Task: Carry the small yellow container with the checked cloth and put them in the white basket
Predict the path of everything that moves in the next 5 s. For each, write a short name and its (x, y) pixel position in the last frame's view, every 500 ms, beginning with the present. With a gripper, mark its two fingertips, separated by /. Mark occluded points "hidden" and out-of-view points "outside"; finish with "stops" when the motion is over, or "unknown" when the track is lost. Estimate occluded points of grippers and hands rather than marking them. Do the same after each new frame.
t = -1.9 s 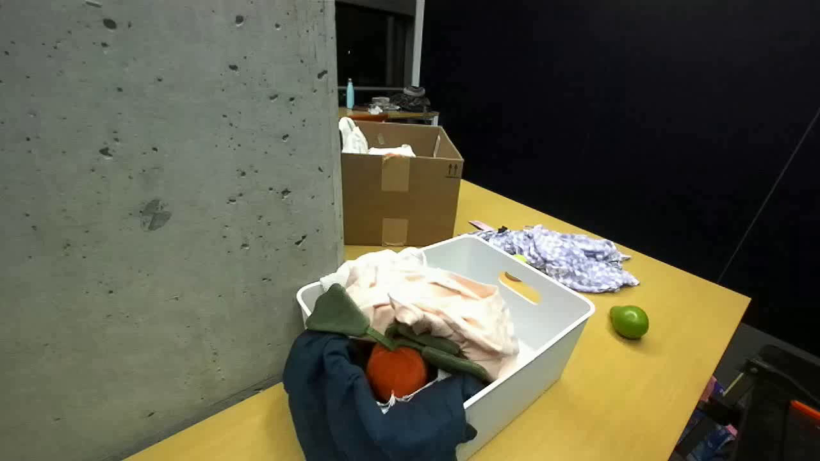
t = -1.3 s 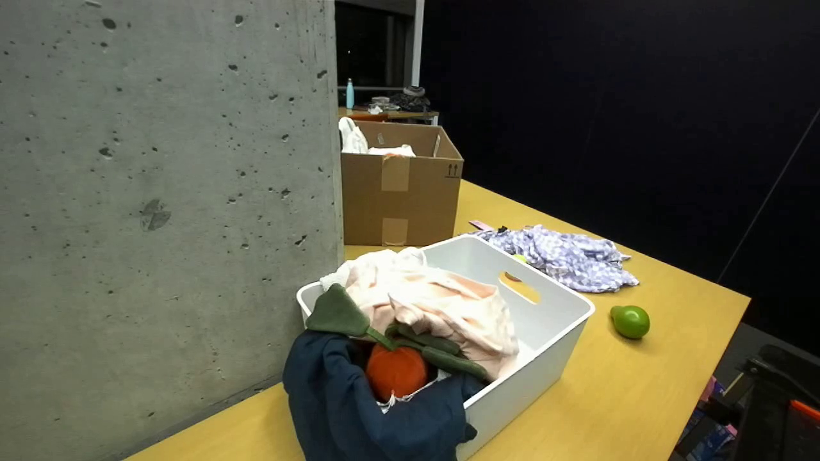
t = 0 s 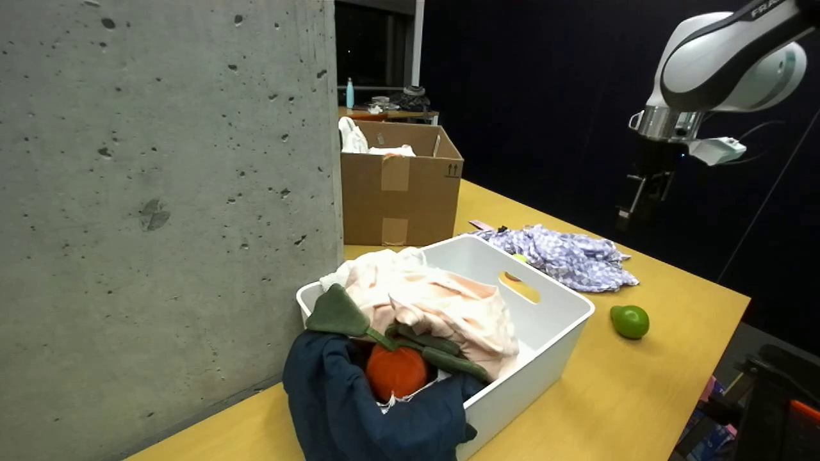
purple and white checked cloth: (561, 257) (561, 257) (561, 257) (561, 257) (561, 255) (563, 244) (565, 225) (547, 237) (557, 262) (561, 273) (561, 273)
gripper: (645, 218)/(625, 227) (605, 231)/(584, 243) (590, 258)/(568, 270) (590, 277)/(572, 286) (586, 276)/(580, 279) (591, 243)/(590, 244) (584, 187)/(583, 187) (560, 172)/(556, 173) (568, 167)/(552, 172) (597, 174)/(574, 180) (597, 202)/(576, 210)

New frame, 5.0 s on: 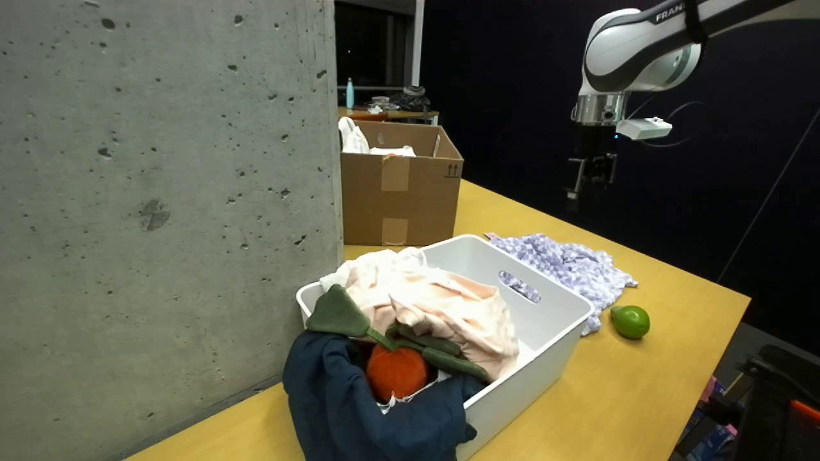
purple and white checked cloth: (561, 273) (561, 273) (561, 273) (561, 273) (561, 273) (561, 273) (561, 273) (560, 270) (551, 258) (538, 239) (547, 261)
gripper: (597, 202)/(576, 210) (573, 230)/(551, 239) (567, 224)/(543, 232) (555, 228)/(531, 235) (546, 233)/(522, 239) (540, 244)/(523, 249) (532, 247)/(529, 248) (532, 235)/(532, 235) (528, 194)/(528, 194) (516, 153)/(515, 153) (492, 164)/(488, 165)

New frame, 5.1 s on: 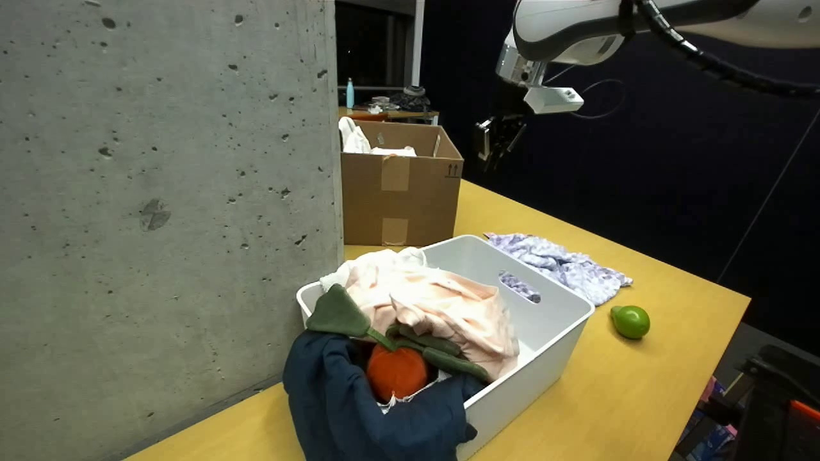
gripper: (492, 166)/(483, 169) (521, 175)/(501, 181) (542, 216)/(520, 225) (550, 254)/(529, 264) (558, 255)/(536, 265) (552, 252)/(530, 261) (549, 256)/(526, 265) (544, 255)/(521, 264) (540, 259)/(520, 267) (536, 265)/(529, 268) (539, 246)/(523, 253)

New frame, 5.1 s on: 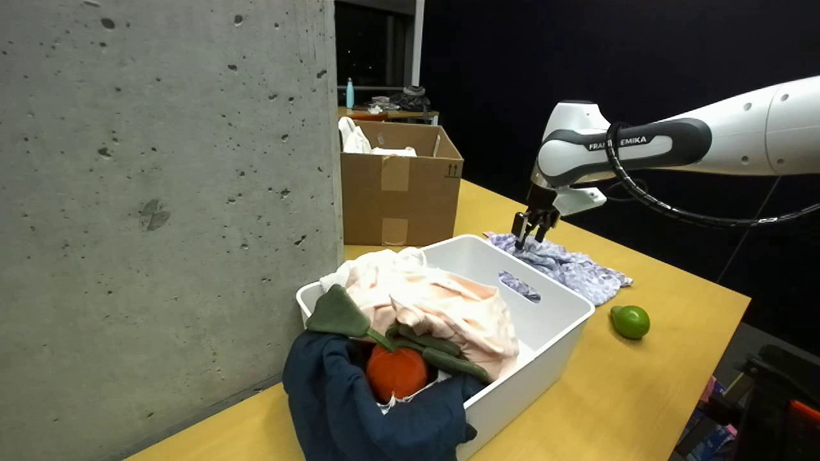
gripper: (539, 241)/(521, 248) (537, 232)/(514, 240) (533, 230)/(510, 239) (526, 239)/(502, 250) (544, 248)/(519, 259) stops

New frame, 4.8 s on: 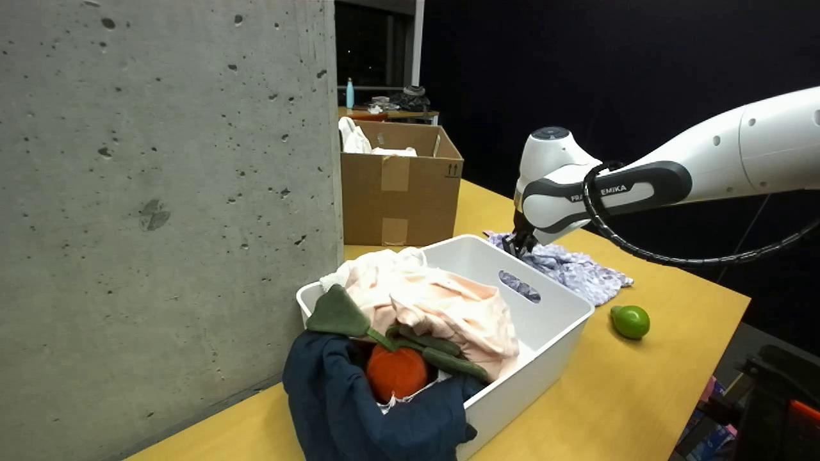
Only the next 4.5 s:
purple and white checked cloth: (551, 269) (553, 265) (553, 235) (552, 202) (534, 155) (493, 123) (463, 161) (469, 252) (497, 302) (495, 313)
red plush radish with green leaves: (396, 348) (396, 348) (396, 348) (396, 348) (396, 348) (396, 348) (396, 348) (399, 347) (419, 341) (419, 341)
gripper: (528, 253)/(516, 260) (532, 244)/(520, 251) (552, 202)/(540, 208) (571, 140)/(558, 146) (558, 69)/(546, 76) (515, 8)/(507, 15) (473, 17)/(468, 20) (478, 163)/(475, 173) (519, 269)/(519, 284) (539, 233)/(534, 261)

